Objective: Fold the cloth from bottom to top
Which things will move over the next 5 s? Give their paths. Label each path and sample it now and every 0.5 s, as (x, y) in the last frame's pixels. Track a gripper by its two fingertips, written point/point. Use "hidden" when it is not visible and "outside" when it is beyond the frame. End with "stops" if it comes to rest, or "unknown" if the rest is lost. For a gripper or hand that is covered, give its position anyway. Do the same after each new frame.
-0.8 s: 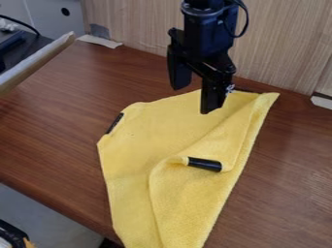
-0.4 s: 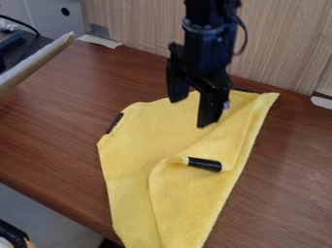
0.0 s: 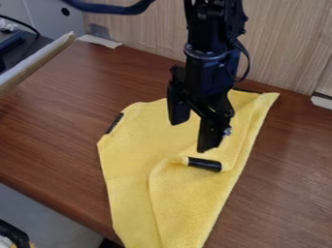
yellow cloth: (177, 159) (177, 159) (177, 159) (177, 159) (177, 158) (178, 153) (185, 132) (192, 120) (200, 118) stops
black robot gripper: (177, 123)/(205, 150) (183, 169)/(211, 205) (180, 210)/(206, 237) (176, 231)/(189, 246) (175, 224)/(182, 237) (175, 200)/(181, 210) (182, 124)/(190, 132) (195, 90)/(204, 96) (206, 92)/(214, 97) (203, 98)/(211, 103) (202, 101)/(213, 108)

